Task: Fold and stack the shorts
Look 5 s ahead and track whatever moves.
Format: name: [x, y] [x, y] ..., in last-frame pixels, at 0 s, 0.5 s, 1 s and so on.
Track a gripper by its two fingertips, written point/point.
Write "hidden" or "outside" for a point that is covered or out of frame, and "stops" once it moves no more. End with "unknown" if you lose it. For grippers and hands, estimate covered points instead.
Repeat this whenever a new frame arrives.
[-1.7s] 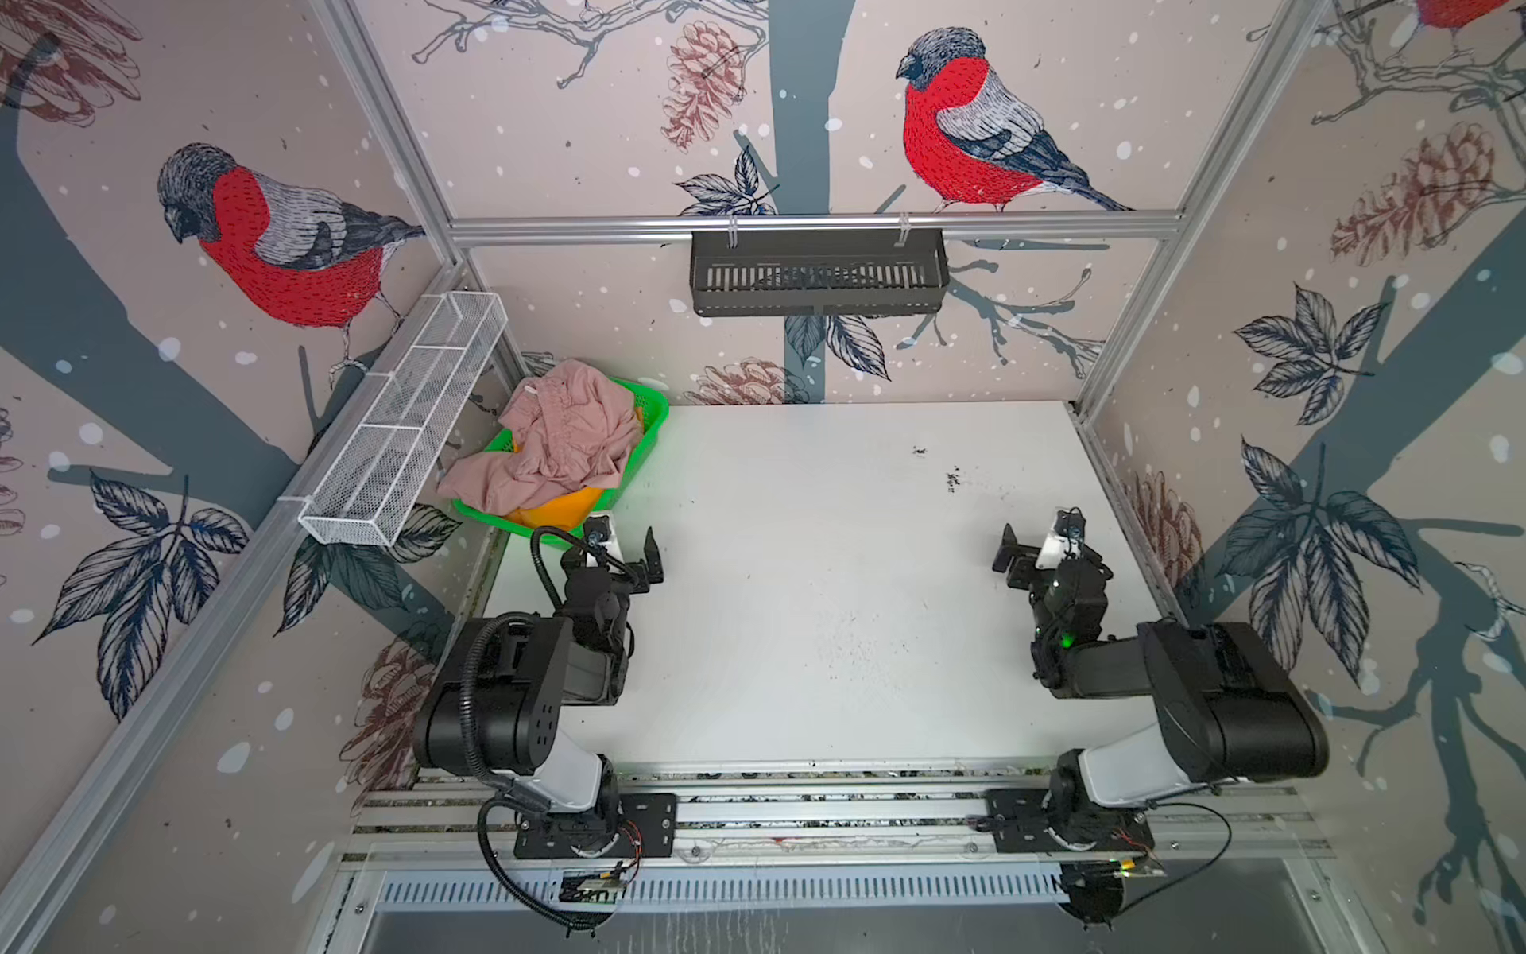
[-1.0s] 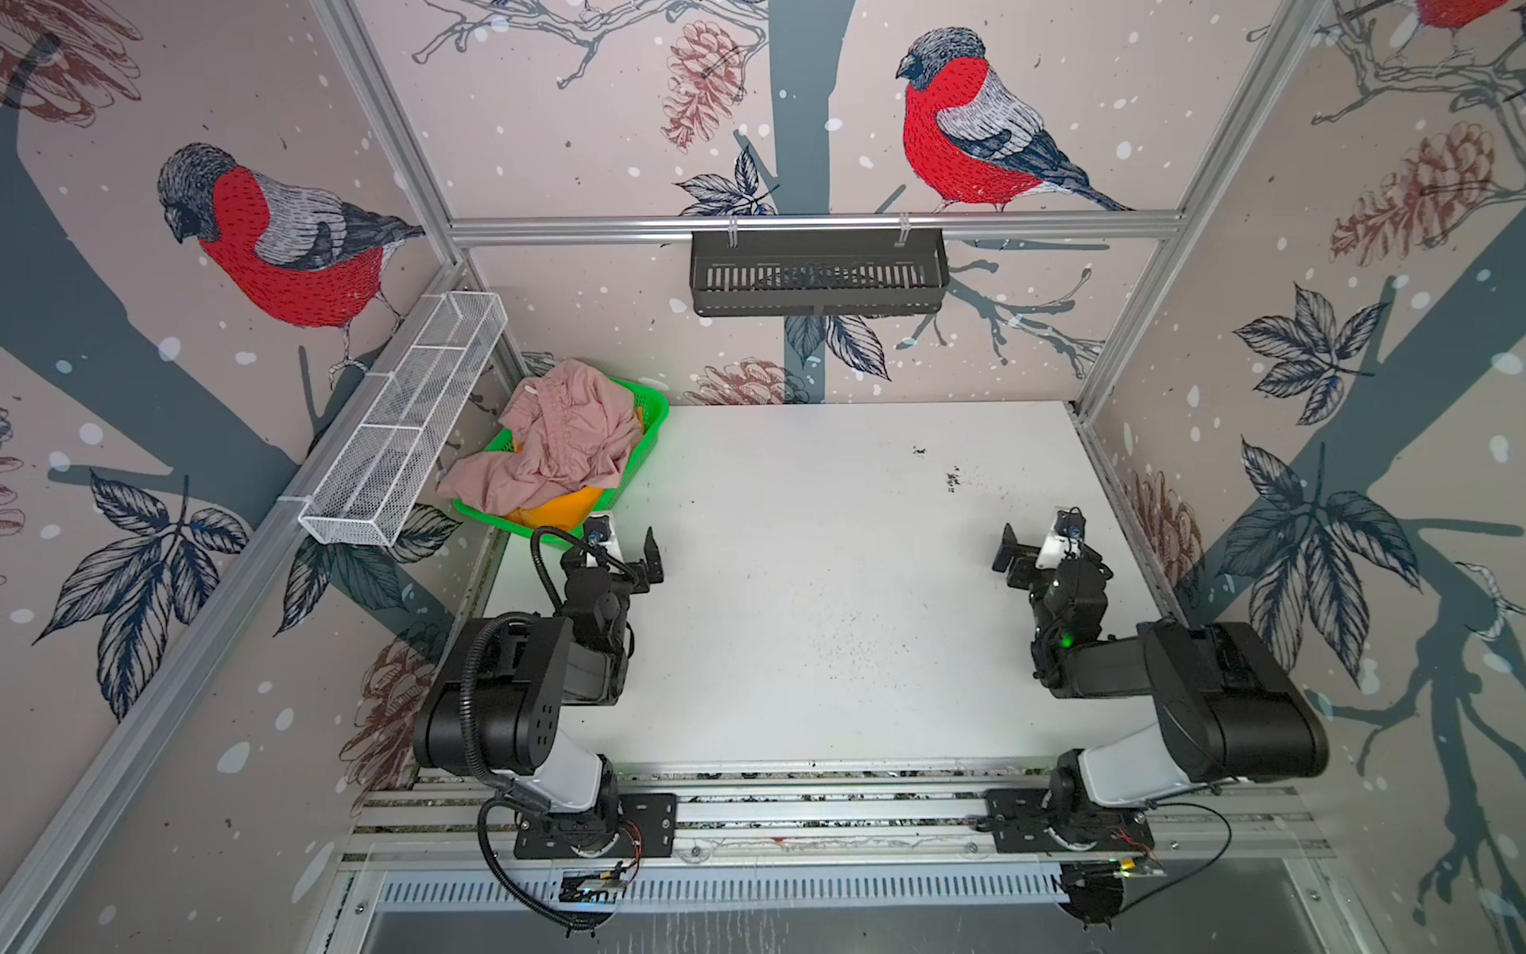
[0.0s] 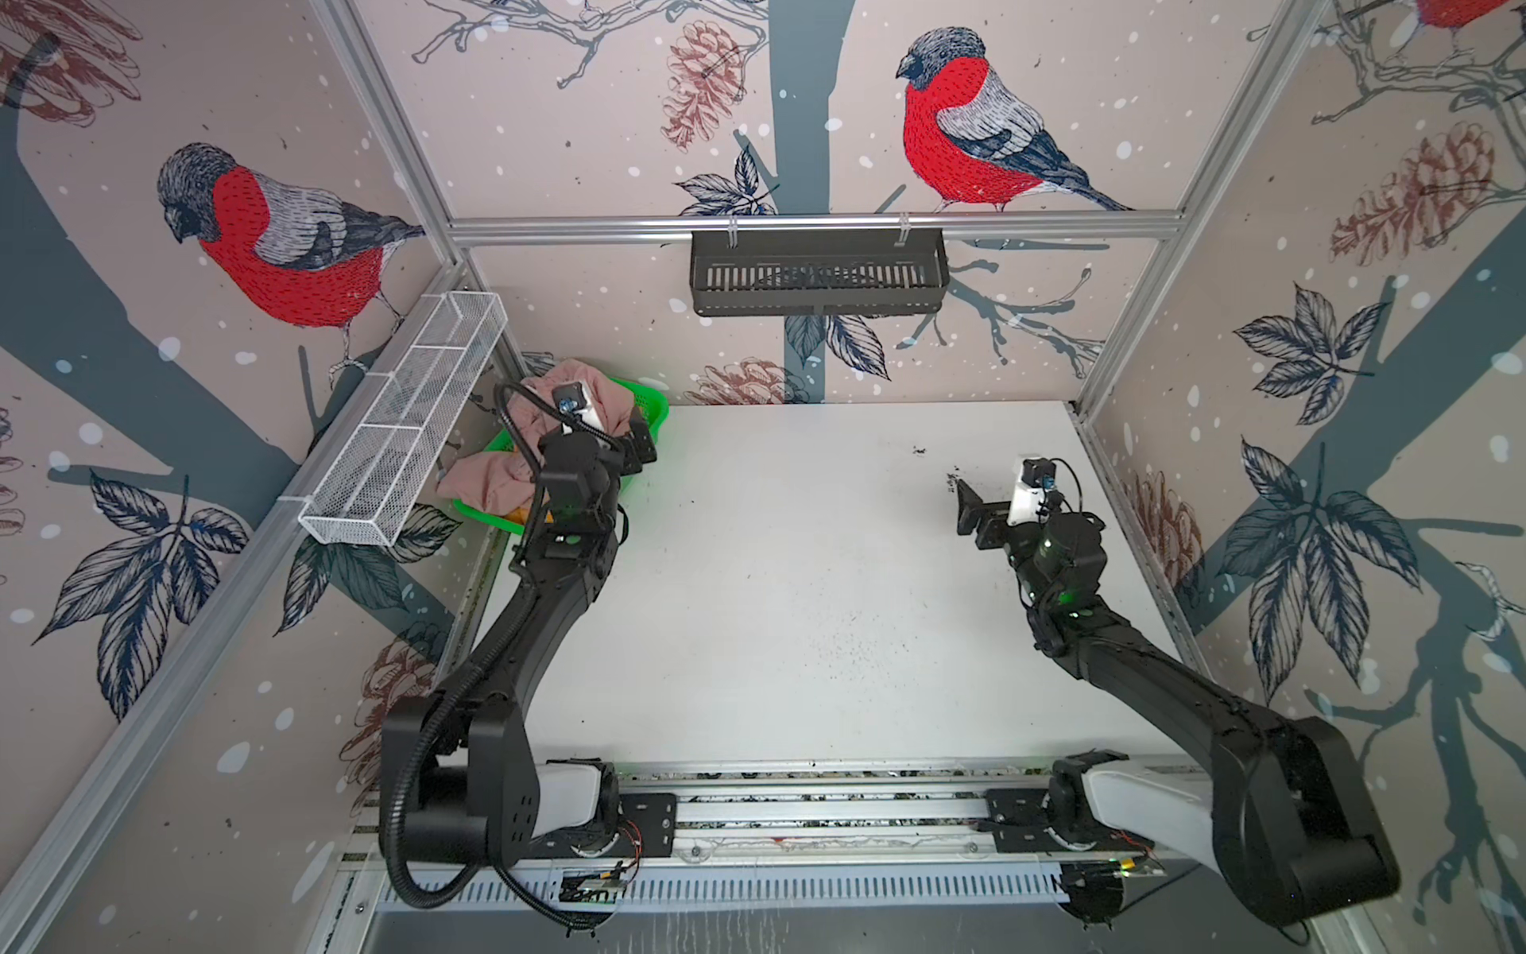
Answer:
pink shorts: [556, 441] [556, 441] [556, 441] [556, 441] [556, 441] [556, 441] [556, 441] [558, 439] [587, 426] [674, 441] [763, 502]
robot's left gripper: [570, 421]/[633, 408] [563, 408]/[618, 396] [555, 429]/[605, 417] [584, 424]/[587, 424] [581, 374]/[583, 374] [556, 424]/[608, 412] [552, 446]/[601, 435] [575, 425]/[579, 424] [629, 377]/[634, 377] [744, 384]/[749, 386] [821, 499]/[839, 510]
robot's right gripper: [962, 483]/[1020, 478] [923, 518]/[975, 505] [908, 529]/[956, 514] [906, 535]/[955, 520] [906, 523]/[953, 508] [891, 530]/[936, 513] [876, 534]/[918, 517] [870, 537]/[911, 520] [872, 530]/[914, 511] [893, 512]/[939, 487] [905, 524]/[955, 511]

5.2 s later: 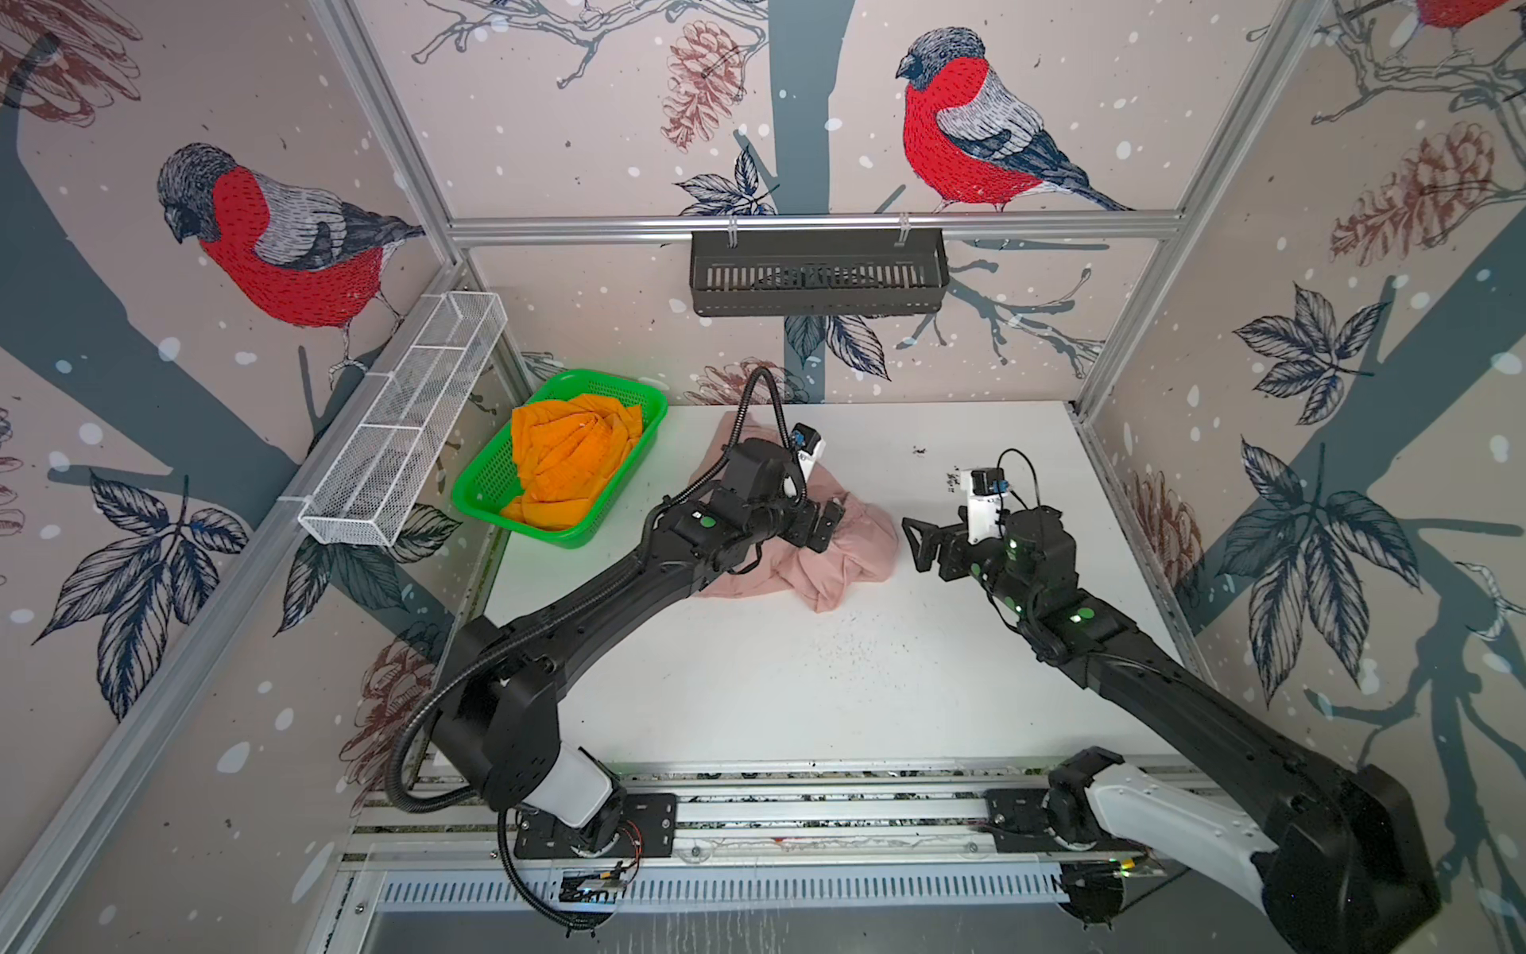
pink shorts: [789, 522] [792, 520] [792, 515] [812, 524] [827, 534] [799, 528] [785, 537] [785, 549] stops
robot's left gripper: [789, 483]/[842, 511] [737, 504]/[794, 524] [713, 539]/[769, 551] [722, 532]/[777, 547] [704, 531]/[761, 541] [712, 542]/[767, 550] [688, 516]/[745, 522] [713, 531]/[766, 539] [707, 544]/[760, 555] [694, 482]/[744, 493] [706, 474]/[754, 488]
robot's right gripper: [904, 521]/[957, 511] [857, 543]/[904, 527] [854, 555]/[855, 555] [898, 530]/[908, 529] [902, 525]/[941, 524] [864, 540]/[867, 540] [825, 529]/[839, 518] [827, 560]/[859, 543] [807, 544]/[835, 526] [785, 645]/[815, 612] [825, 649]/[831, 642]

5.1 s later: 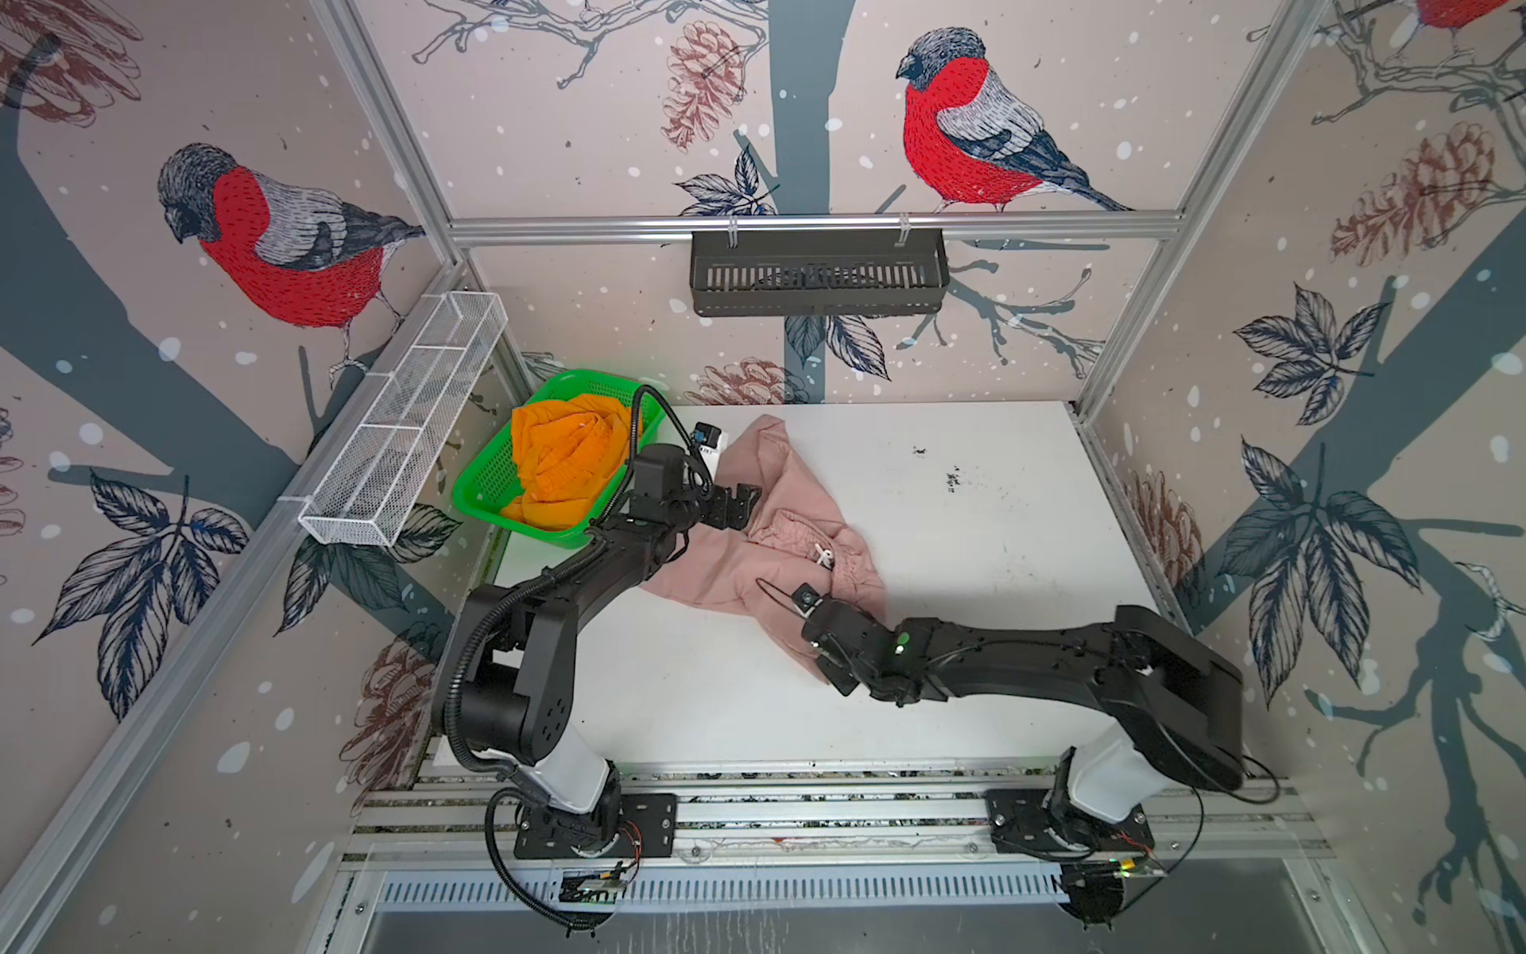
pink shorts: [772, 551] [775, 560] [780, 560] [781, 559] [786, 547] [796, 513] [809, 479] [818, 501] [803, 559] [793, 584] [794, 596]
robot's left gripper: [714, 475]/[759, 490] [777, 491]/[814, 514] [790, 513]/[813, 526] [795, 524]/[806, 531] [803, 505]/[806, 507] [779, 393]/[781, 394] [734, 345]/[737, 347] [692, 366]/[696, 368] [721, 411]/[724, 412] [738, 472]/[741, 473] [743, 481]/[746, 482]
robot's right gripper: [833, 642]/[837, 638] [862, 628]/[865, 626] [870, 622]/[874, 621] [871, 621]/[875, 620] [889, 590]/[892, 590] [942, 476]/[946, 476] [965, 381]/[969, 380] [991, 398]/[995, 396] [926, 428]/[933, 425] [884, 492]/[901, 486] [865, 494]/[892, 485]

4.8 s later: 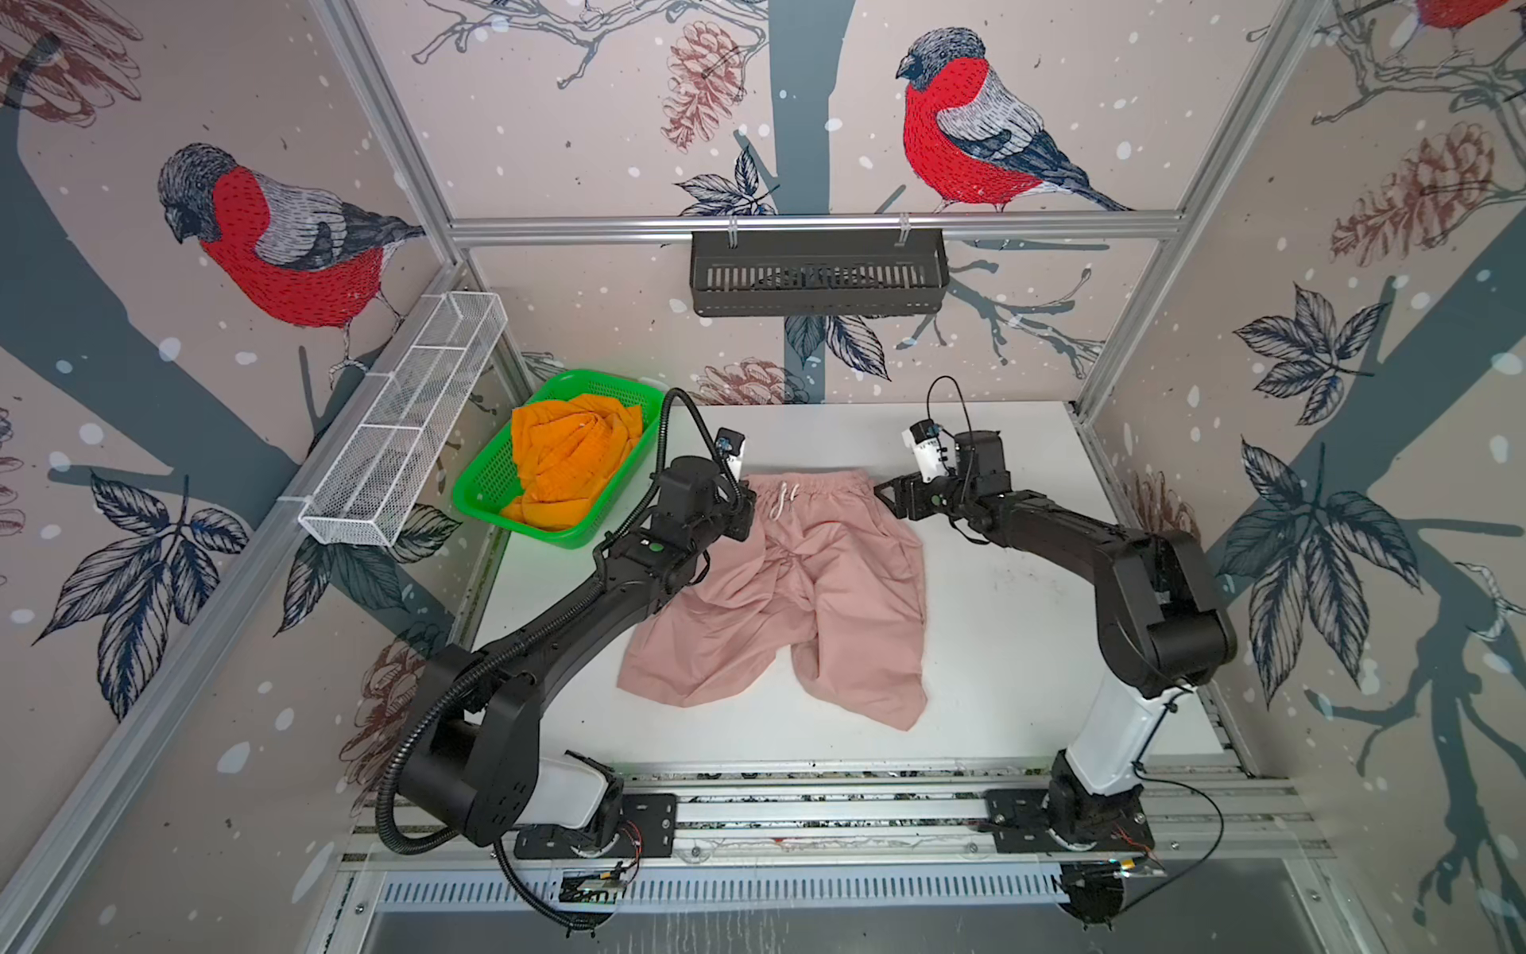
pink shorts: [794, 596] [794, 595] [795, 576] [810, 543] [863, 470] [839, 541] [822, 560] stops
robot's left gripper: [742, 482]/[745, 483] [745, 481]/[748, 482] [740, 465]/[743, 466] [744, 396]/[748, 398] [729, 363]/[732, 366] [741, 366]/[745, 368] [734, 400]/[737, 402] [713, 377]/[756, 390] [699, 437]/[751, 443] [683, 515]/[737, 516] [675, 536]/[729, 535]
robot's right gripper: [874, 491]/[901, 482] [850, 480]/[874, 471] [851, 475]/[852, 474] [907, 395]/[910, 394] [1017, 335]/[1020, 332] [981, 371]/[984, 369] [930, 412]/[932, 411] [901, 395]/[919, 391] [901, 492]/[929, 491] [826, 649]/[849, 629] [810, 655]/[831, 636]

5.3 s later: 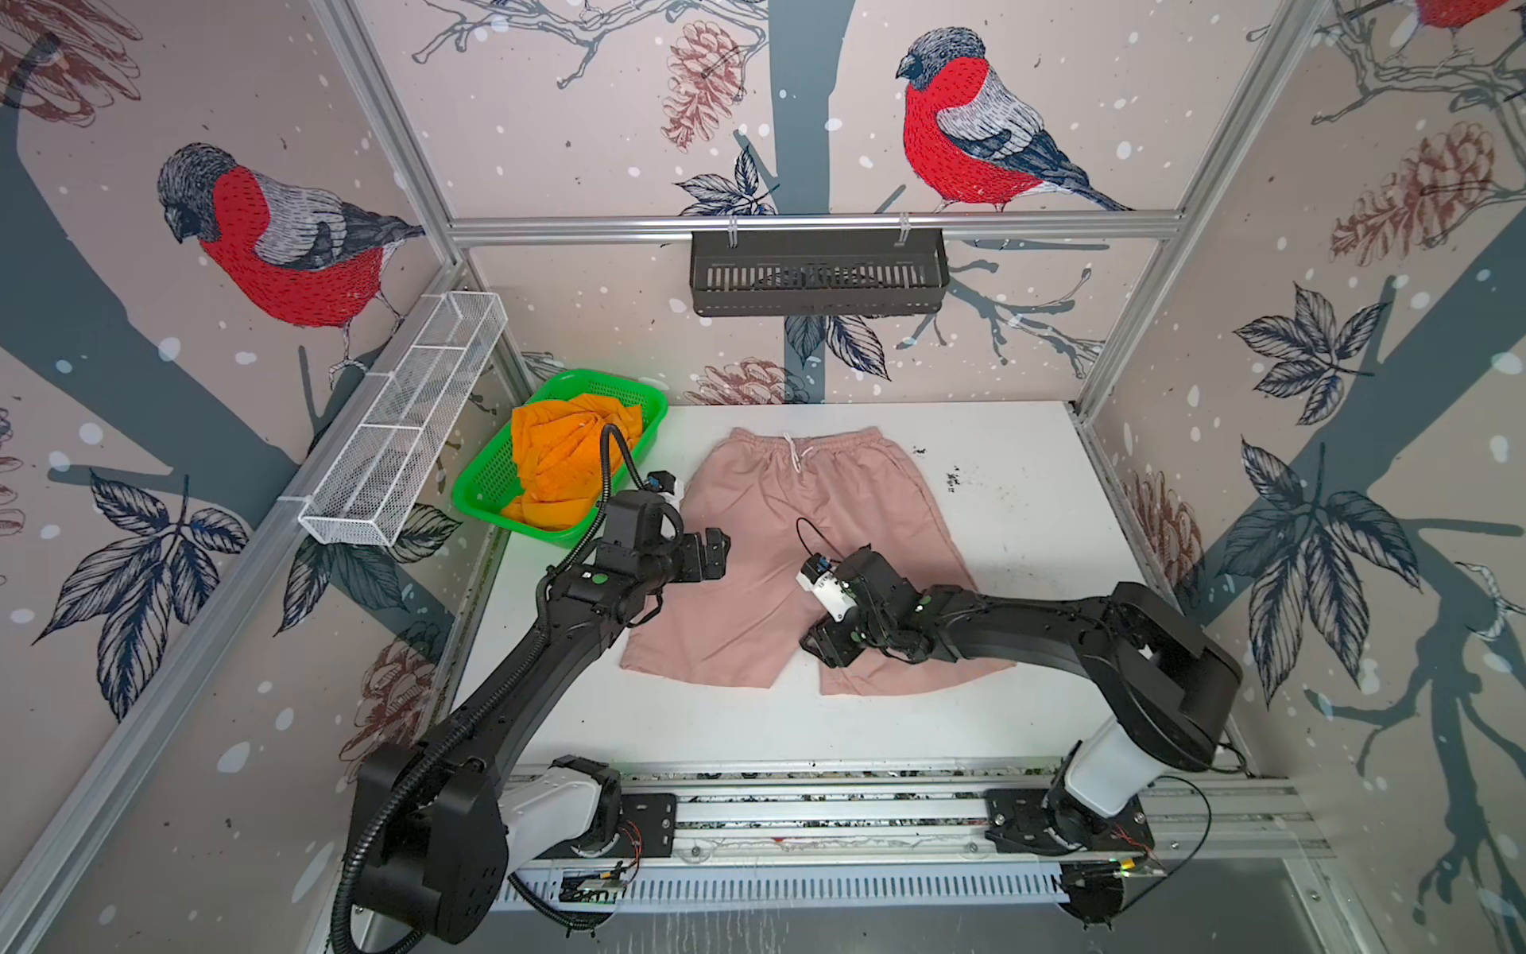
pink shorts: [815, 565] [814, 566] [811, 568] [806, 592] [806, 596] [805, 593] [802, 575] [802, 559] [821, 554] [839, 549] [845, 549]
robot's left gripper: [674, 544]/[728, 541] [673, 545]/[727, 542] [674, 556]/[727, 551] [666, 554]/[720, 547] [703, 563]/[753, 563] [759, 617]/[806, 629] [829, 585]/[872, 598] [721, 496]/[774, 494] [684, 492]/[739, 487] [699, 499]/[752, 499] [704, 439]/[758, 444]
robot's right gripper: [802, 645]/[824, 626] [807, 640]/[830, 622] [792, 623]/[793, 622] [789, 630]/[800, 623] [843, 613]/[873, 607] [863, 585]/[894, 584] [860, 510]/[889, 509] [818, 595]/[851, 581] [830, 660]/[858, 643] [903, 613]/[942, 609] [807, 630]/[837, 619]

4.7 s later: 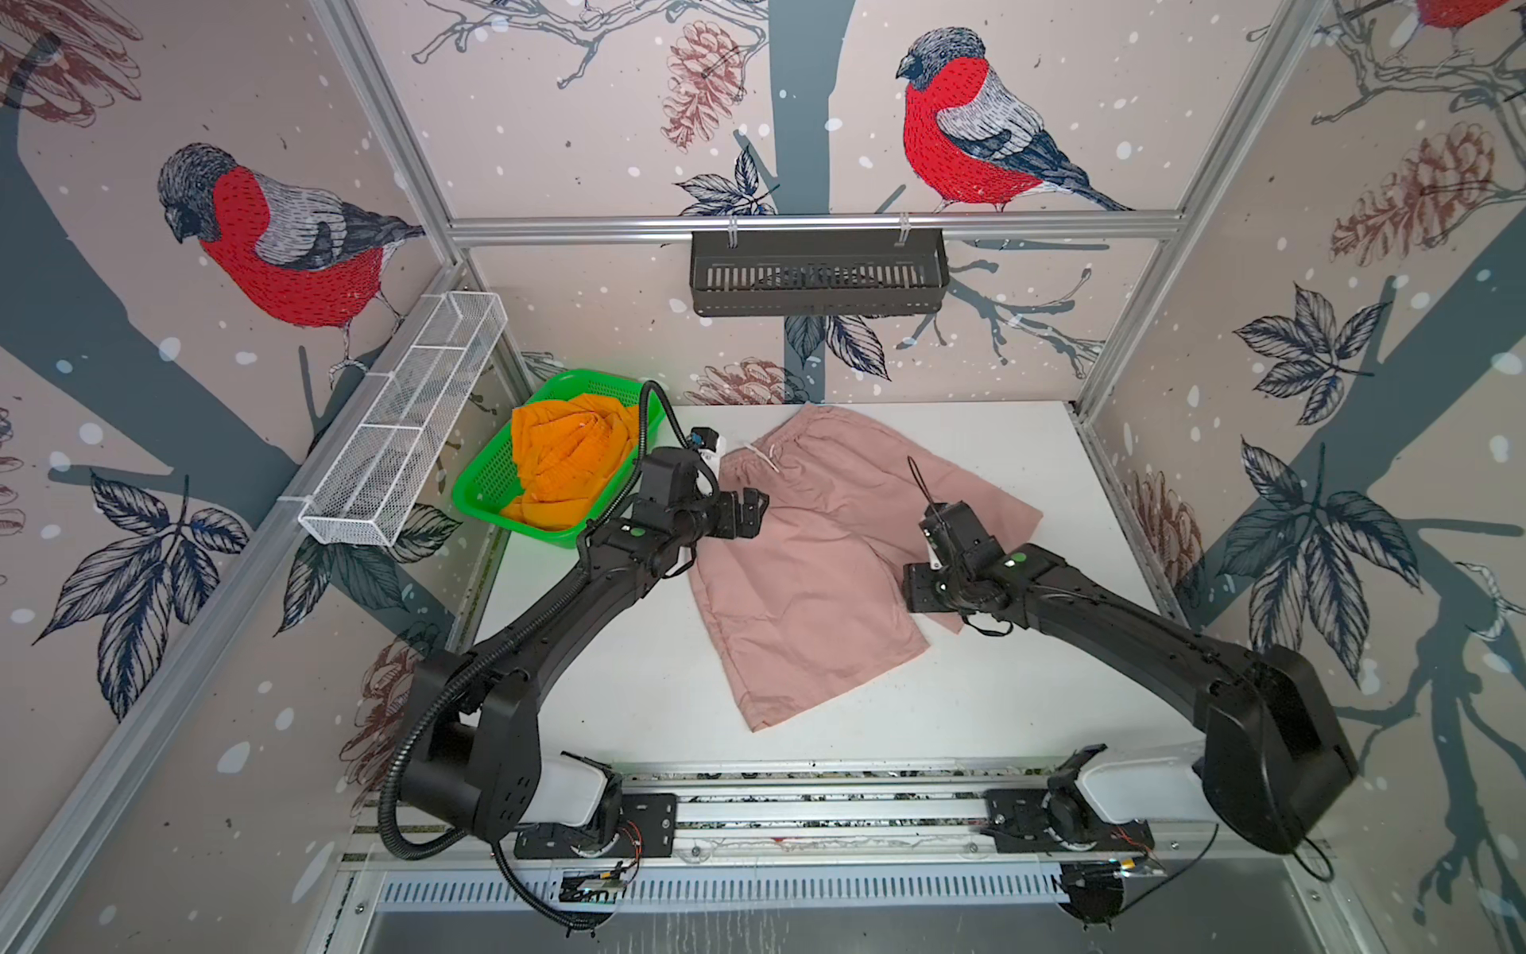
pink shorts: [839, 549] [848, 550] [858, 552] [866, 553] [868, 551] [873, 544] [867, 546] [862, 549] [856, 551] [841, 556] [839, 558]
robot's left gripper: [713, 492]/[765, 497] [711, 443]/[764, 452] [766, 449]/[809, 468] [808, 460]/[844, 478] [765, 482]/[806, 491] [738, 522]/[783, 525] [743, 492]/[791, 497] [789, 449]/[828, 465] [752, 470]/[793, 478] [723, 473]/[769, 476] [699, 476]/[748, 476]
robot's right gripper: [901, 590]/[939, 588] [819, 652]/[850, 642] [888, 638]/[923, 641] [895, 634]/[930, 638] [906, 602]/[939, 611] [922, 602]/[957, 611] [933, 580]/[970, 588] [943, 580]/[982, 590] [946, 587]/[983, 598] [942, 563]/[979, 572] [944, 602]/[974, 610]

